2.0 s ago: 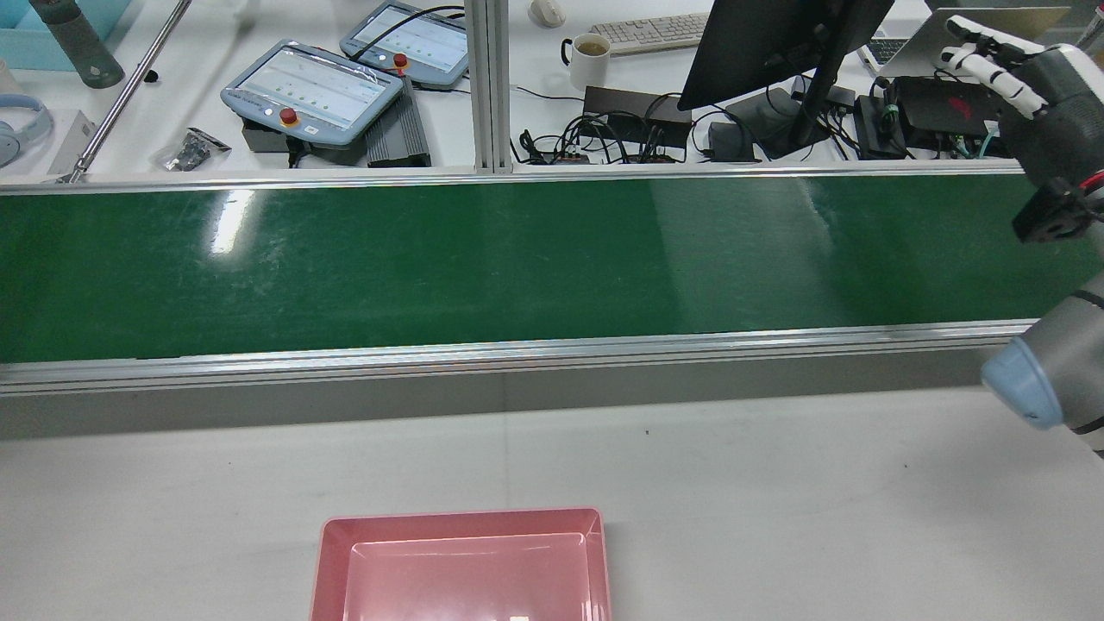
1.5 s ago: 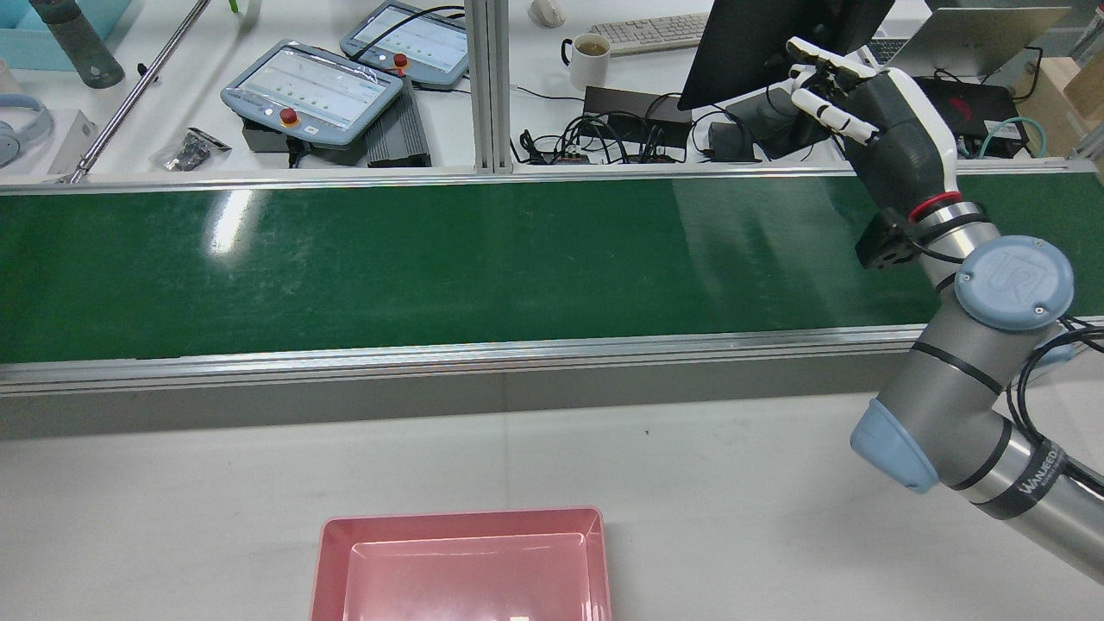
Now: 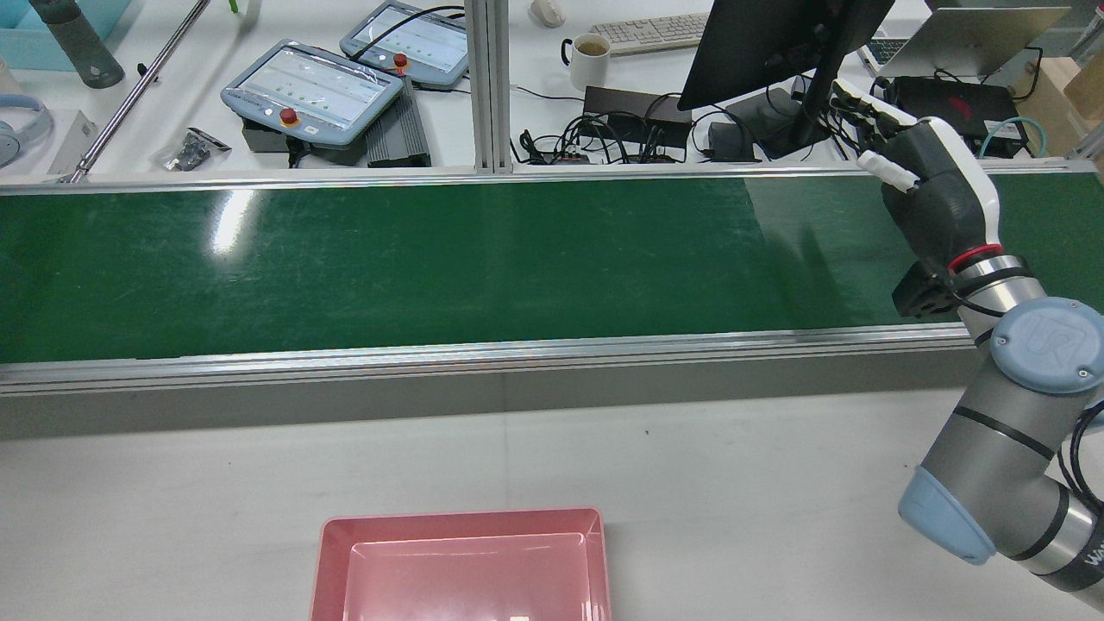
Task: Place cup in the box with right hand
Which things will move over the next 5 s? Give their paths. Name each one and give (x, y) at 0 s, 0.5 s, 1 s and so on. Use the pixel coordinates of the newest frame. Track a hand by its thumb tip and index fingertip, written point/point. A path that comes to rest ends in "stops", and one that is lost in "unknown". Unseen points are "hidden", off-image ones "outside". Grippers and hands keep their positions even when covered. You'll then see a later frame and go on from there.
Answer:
blue plastic cup: hidden hidden (3, 223) (13, 211) (30, 205) (57, 204) (84, 203) (112, 201) (140, 200) (173, 199) (206, 198)
right robot hand: (861, 157)/(833, 86) (861, 158)/(831, 84) (829, 169)/(801, 95) (781, 184)/(763, 100) (764, 190)/(757, 104) (747, 196)/(741, 113) (729, 203)/(725, 122) (720, 208)/(715, 128) (721, 209)/(713, 129) (728, 201)/(721, 110) (734, 172)/(737, 102)

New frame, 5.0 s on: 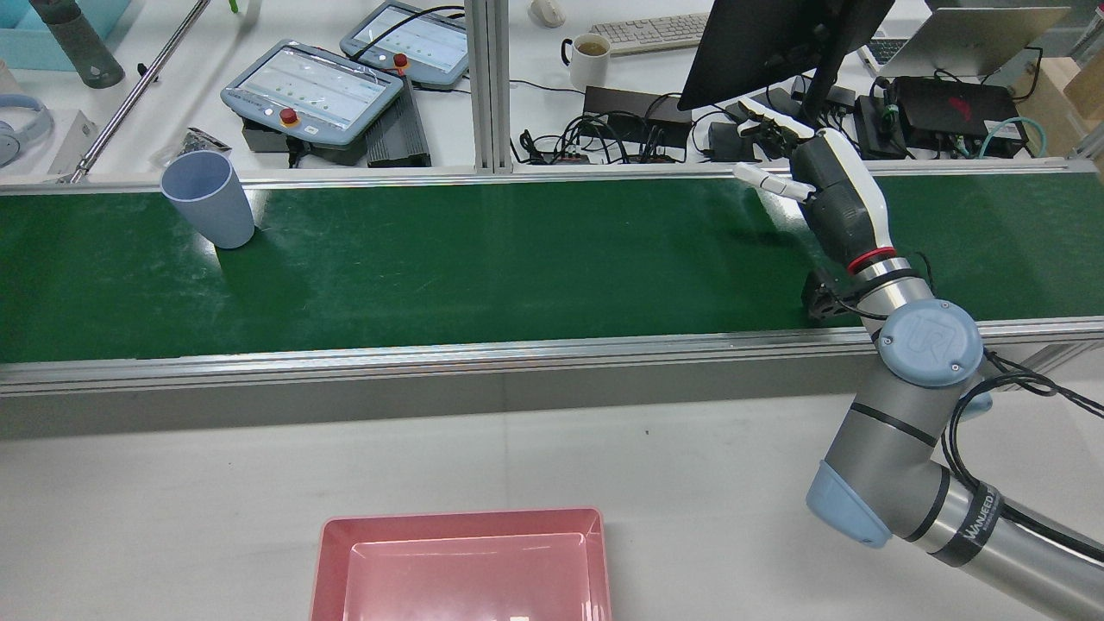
blue plastic cup: (209, 198) (238, 197) (269, 197) (298, 196) (328, 195) (357, 194) (386, 194) (415, 193) (446, 191) (476, 191) (505, 190)
right robot hand: (735, 169)/(738, 102) (758, 173)/(749, 100) (747, 164)/(753, 105) (733, 173)/(744, 112) (726, 180)/(734, 118) (724, 181)/(733, 117) (724, 181)/(735, 114) (724, 183)/(738, 111) (724, 188)/(740, 107) (726, 181)/(734, 111) (717, 178)/(722, 111)

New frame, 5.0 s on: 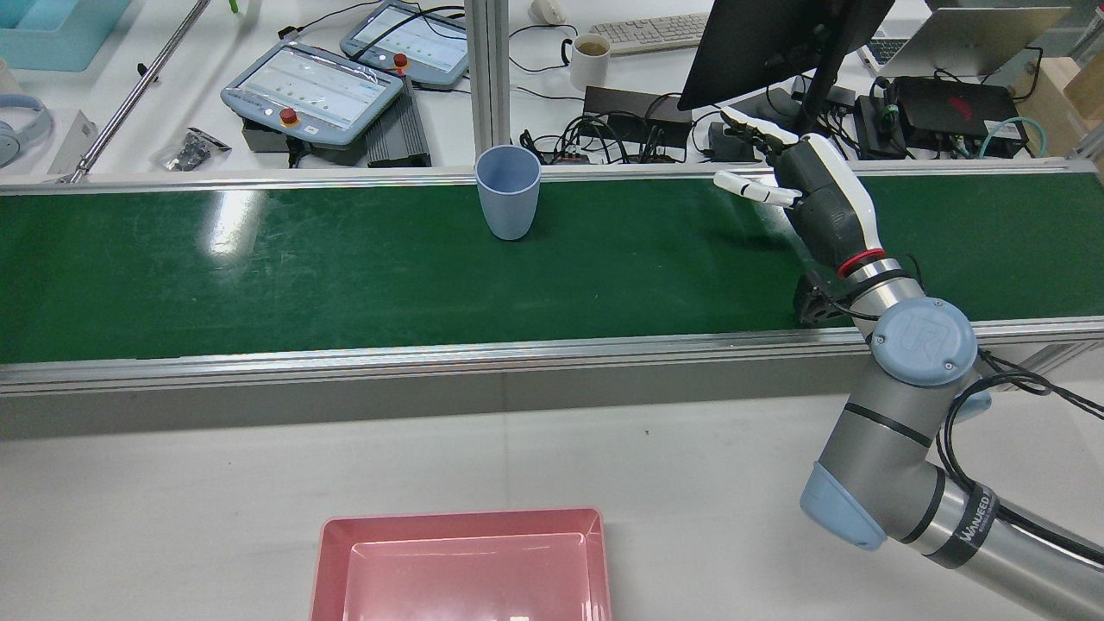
blue plastic cup: (507, 190) (537, 190) (566, 190) (594, 188) (623, 188) (650, 187) (677, 186) (703, 186) (728, 186) (754, 186) (781, 186)
right robot hand: (716, 178)/(721, 110) (697, 197)/(705, 116) (695, 197)/(702, 119) (694, 203)/(699, 126) (700, 230)/(688, 144) (693, 206)/(695, 133) (700, 223)/(695, 143) (710, 207)/(711, 128) (720, 186)/(728, 110) (741, 185)/(746, 107) (858, 197)/(837, 105)

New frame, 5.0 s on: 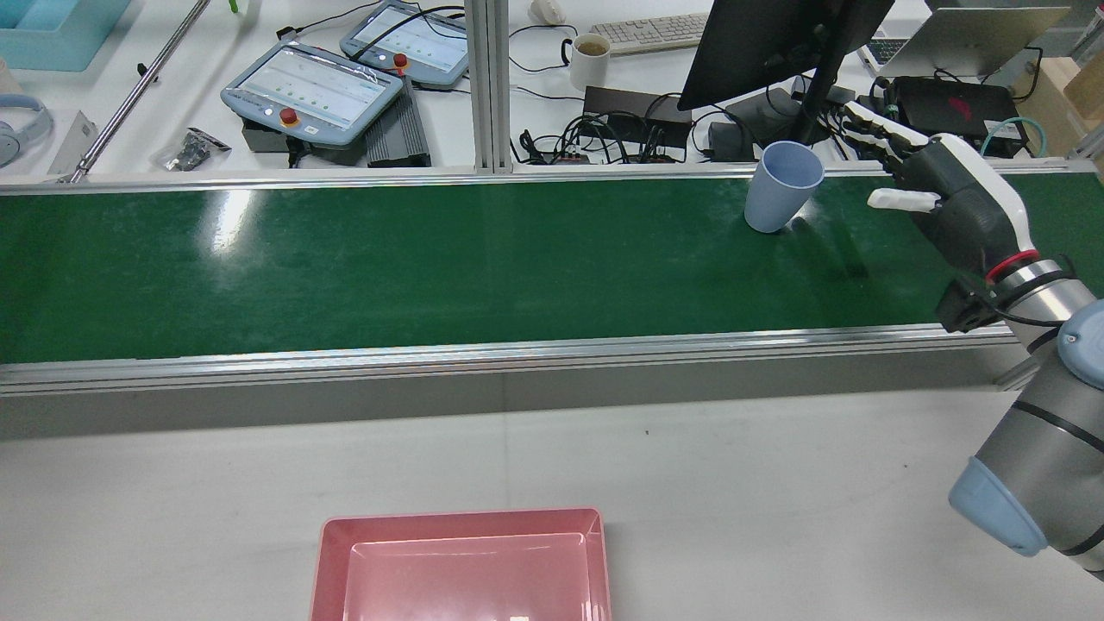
blue plastic cup: (783, 186) (807, 185) (833, 185) (860, 185) (883, 185) (907, 184) (921, 192) (938, 189) (938, 166) (843, 166) (619, 282)
right robot hand: (869, 198)/(845, 105) (981, 158)/(921, 97) (966, 182)/(916, 106) (943, 202)/(897, 119) (925, 216)/(879, 133) (922, 213)/(877, 131) (912, 200)/(881, 128) (913, 174)/(893, 112) (912, 146)/(882, 84) (815, 153)/(765, 89) (584, 289)/(536, 235)

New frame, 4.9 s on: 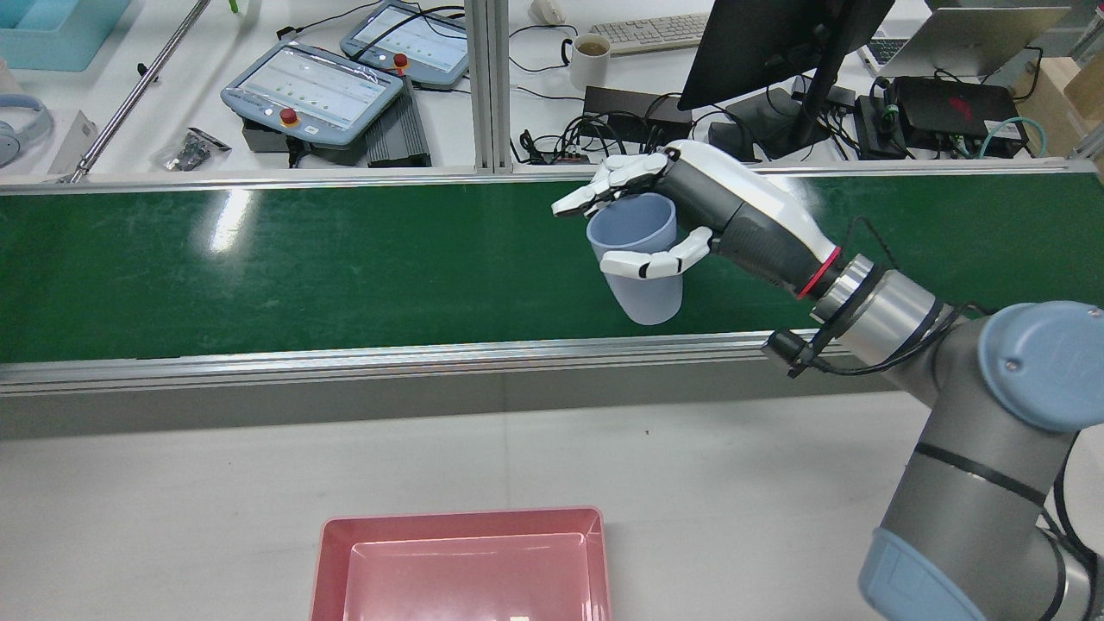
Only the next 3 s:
blue plastic cup: (637, 257) (515, 432) (468, 534) (478, 599) hidden hidden hidden
right robot hand: (602, 262)/(554, 209) (473, 456)/(427, 394) (433, 507)/(392, 469) (485, 562)/(417, 460) (615, 369)/(565, 277) (785, 167)/(756, 104) (944, 97)/(931, 38)

